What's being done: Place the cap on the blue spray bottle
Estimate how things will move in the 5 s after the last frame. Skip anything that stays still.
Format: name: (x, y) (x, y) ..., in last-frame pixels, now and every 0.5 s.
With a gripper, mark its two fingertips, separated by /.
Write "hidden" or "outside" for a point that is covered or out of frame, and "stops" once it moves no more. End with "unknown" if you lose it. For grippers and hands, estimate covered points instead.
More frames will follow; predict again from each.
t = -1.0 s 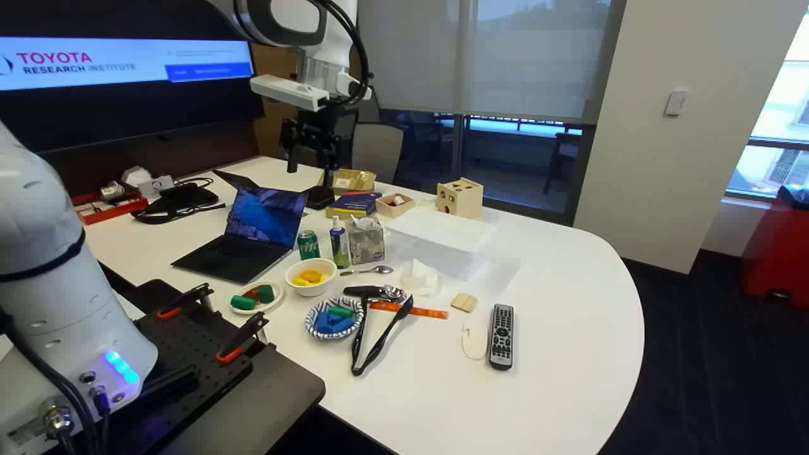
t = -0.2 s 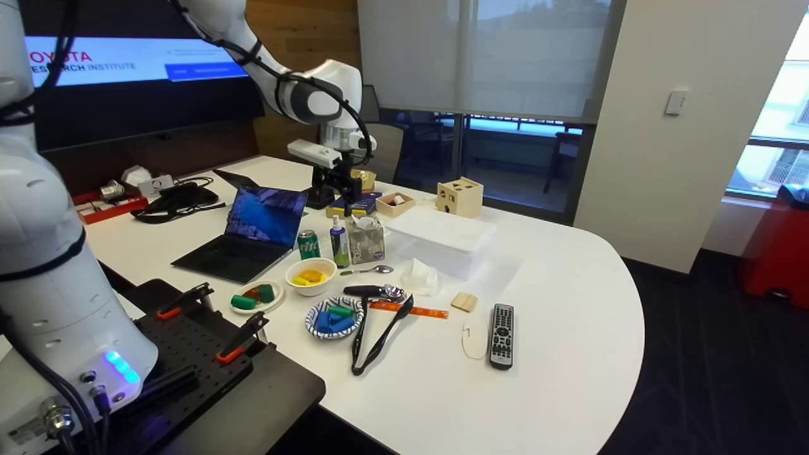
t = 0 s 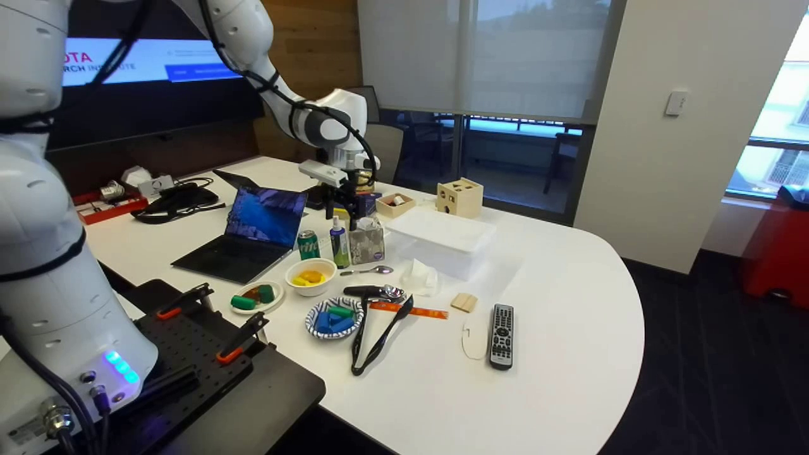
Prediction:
clear plastic cap: (356, 276) (356, 276) (356, 276) (356, 276) (356, 276) (354, 267) (351, 227) (336, 204) (330, 210) stops
gripper: (353, 230)/(331, 219) (365, 264)/(347, 253) (372, 269)/(354, 258) (369, 279)/(351, 268) (361, 282)/(353, 276) (356, 277)/(351, 274) (359, 232)/(353, 230) (338, 203)/(332, 202) (335, 211)/(329, 210) stops

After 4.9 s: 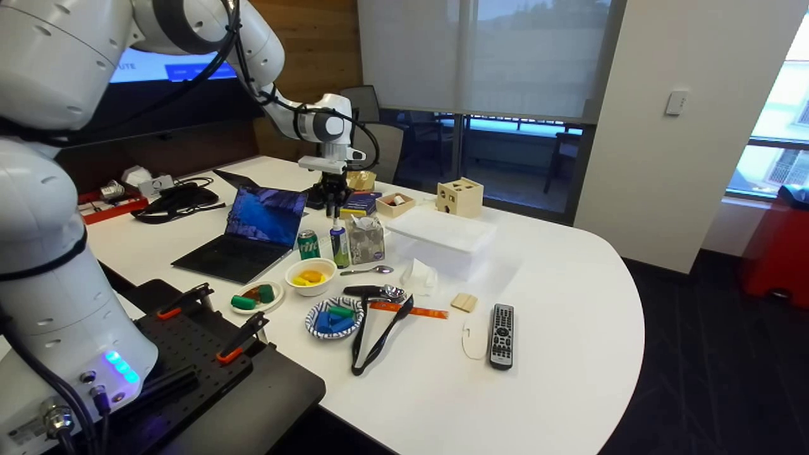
gripper: (337, 217)/(331, 215) (335, 216)/(328, 214) (337, 215)/(331, 214) (339, 217)/(332, 216) (341, 220)/(334, 219) (338, 220)/(332, 219) (340, 219)/(333, 218) (342, 221)/(333, 220) (348, 226)/(325, 224) (354, 221)/(329, 218) (377, 200)/(351, 195)

